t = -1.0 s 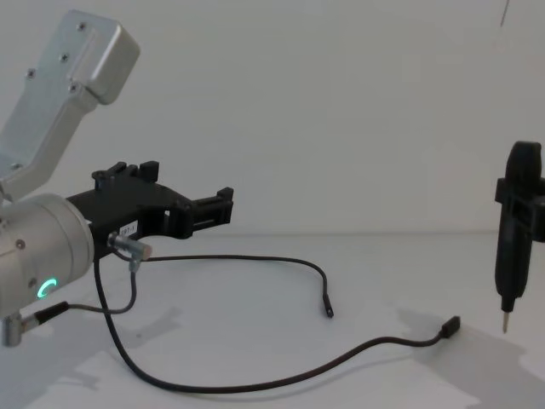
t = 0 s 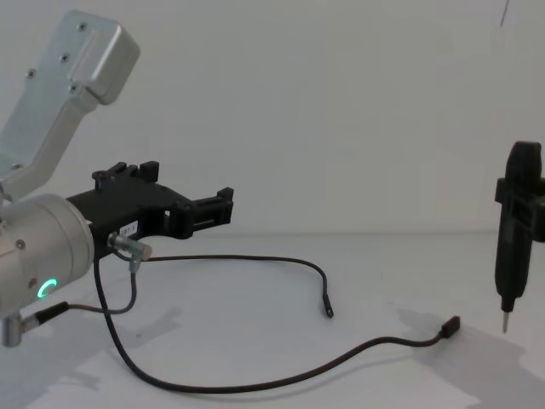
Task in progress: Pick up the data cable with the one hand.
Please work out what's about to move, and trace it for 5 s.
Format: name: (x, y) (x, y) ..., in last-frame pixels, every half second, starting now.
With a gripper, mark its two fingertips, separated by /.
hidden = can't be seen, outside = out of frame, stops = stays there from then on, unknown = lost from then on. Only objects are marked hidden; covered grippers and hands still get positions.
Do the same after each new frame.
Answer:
black data cable: (241, 325) (241, 325) (241, 325) (241, 325) (241, 325) (241, 325) (241, 325) (241, 325) (241, 324) (240, 323) (240, 313)
black test pen: (516, 228) (516, 228) (516, 228) (516, 228) (516, 228) (516, 228) (516, 228) (516, 228) (516, 227) (516, 225) (517, 180)
left gripper: (228, 205)/(152, 172) (235, 204)/(162, 170) (246, 207)/(180, 174) (272, 226)/(215, 196) (325, 270)/(269, 240) (370, 307)/(316, 273) (399, 333)/(351, 299) (410, 345)/(370, 313) (402, 340)/(375, 317) (394, 335)/(381, 321) (393, 306)/(386, 297)
right gripper: (535, 218)/(501, 191) (535, 218)/(501, 191) (535, 218)/(501, 191) (535, 218)/(501, 191) (535, 218)/(501, 191) (535, 218)/(501, 191) (535, 218)/(501, 191) (535, 218)/(501, 191) (535, 217)/(501, 189) (535, 215)/(501, 188) (538, 167)/(504, 141)

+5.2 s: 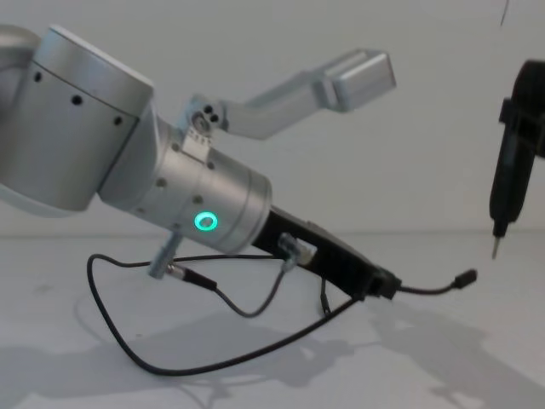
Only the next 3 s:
black data cable: (240, 307) (235, 287) (231, 278) stops
black test pen: (517, 150) (525, 92) (520, 80) (508, 87) (497, 87) (494, 89) (492, 92)
left gripper: (395, 288)/(388, 279) (372, 237)/(365, 228) (362, 221)/(356, 212) (359, 216)/(353, 208) stops
right gripper: (539, 135)/(505, 111) (543, 70)/(517, 51) (540, 55)/(514, 39) (522, 63)/(502, 48) (509, 62)/(492, 48) (505, 64)/(489, 51) (501, 66)/(486, 53)

